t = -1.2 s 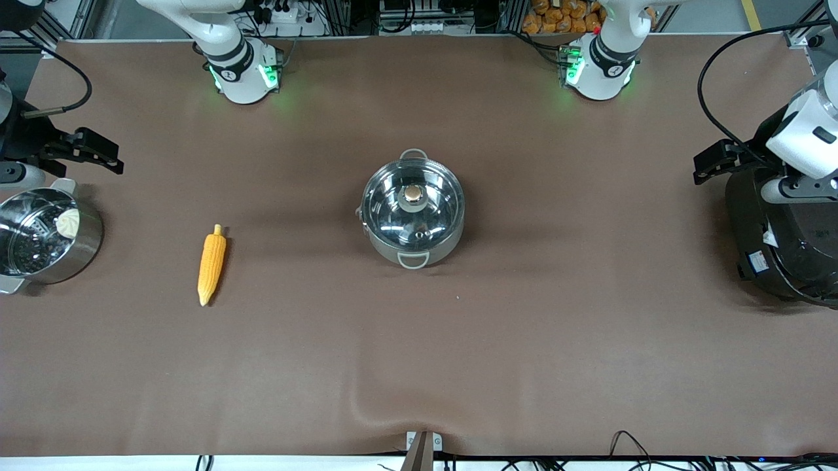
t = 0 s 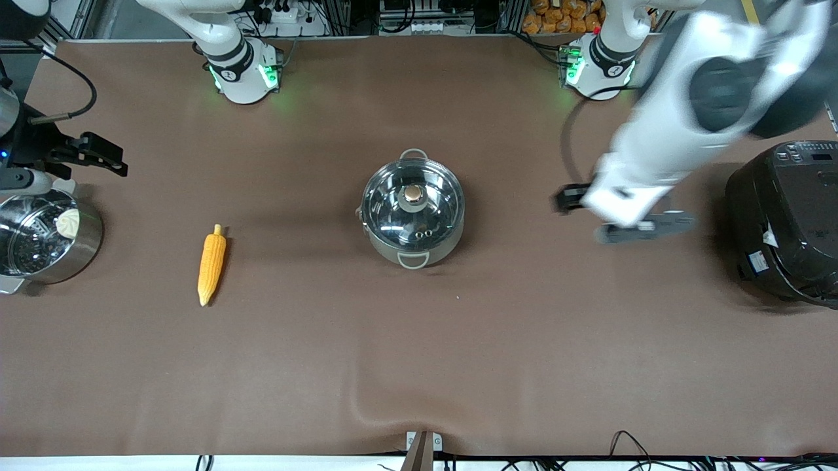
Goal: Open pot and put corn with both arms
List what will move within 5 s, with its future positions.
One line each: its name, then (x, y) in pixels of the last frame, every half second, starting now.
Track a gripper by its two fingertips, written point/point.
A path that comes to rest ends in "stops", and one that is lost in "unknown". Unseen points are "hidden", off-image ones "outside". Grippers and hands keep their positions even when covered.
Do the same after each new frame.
yellow corn cob: (211, 264) (211, 264) (211, 264) (211, 264) (211, 264) (211, 264) (205, 263) (223, 256) (244, 247) (266, 239) (303, 230)
glass pot lid with knob: (412, 203) (412, 203) (412, 203) (412, 203) (412, 203) (412, 203) (412, 203) (465, 212) (527, 222) (589, 233) (601, 237)
robot's left gripper: (563, 212)/(611, 203) (461, 220)/(502, 204) (411, 220)/(446, 203) (402, 215)/(434, 199) (396, 207)/(424, 193) (401, 208)/(423, 196) (406, 206)/(423, 196) (418, 206)/(436, 195) (506, 220)/(526, 206) (588, 240)/(609, 227) (618, 259)/(635, 247)
robot's right gripper: (74, 175)/(125, 172) (115, 209)/(160, 207) (164, 237)/(201, 236) (183, 258)/(217, 258) (195, 263)/(228, 262) (204, 264)/(220, 263) (201, 262)/(216, 261) (196, 256)/(212, 254) (213, 253)/(228, 250) (252, 235)/(269, 229) (306, 220)/(321, 211)

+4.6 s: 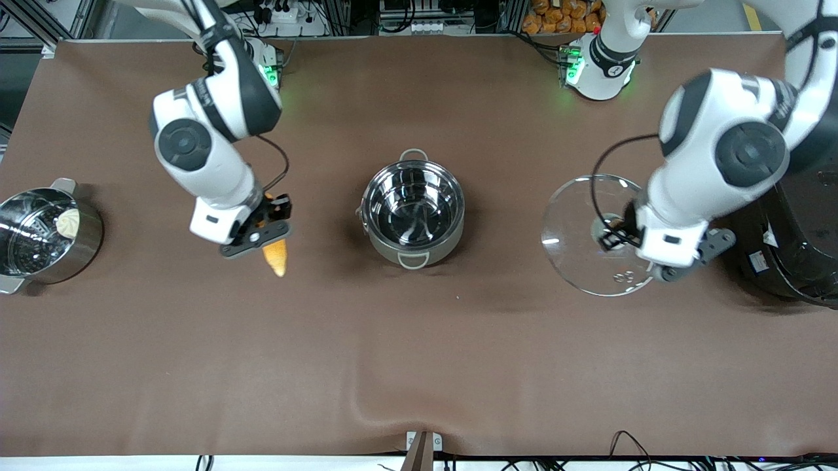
yellow corn cob: (271, 237) (313, 228) (355, 219) (397, 210) (407, 211) stops
robot's left gripper: (606, 245)/(626, 232) (613, 260)/(629, 248) (597, 253)/(611, 243) (595, 249)/(609, 239) (611, 263)/(641, 242) (646, 261)/(686, 245) (668, 229)/(715, 216) (675, 207)/(727, 196) (680, 193)/(734, 187) (687, 184)/(742, 177) (684, 179)/(739, 173)
robot's right gripper: (262, 232)/(279, 226) (319, 216)/(334, 207) (365, 214)/(378, 204) (386, 211)/(398, 202) (397, 212)/(408, 204) (403, 213)/(415, 205) (394, 211)/(425, 198) (361, 226)/(400, 218) (257, 256)/(300, 250) (162, 249)/(207, 244) (113, 200)/(162, 196)

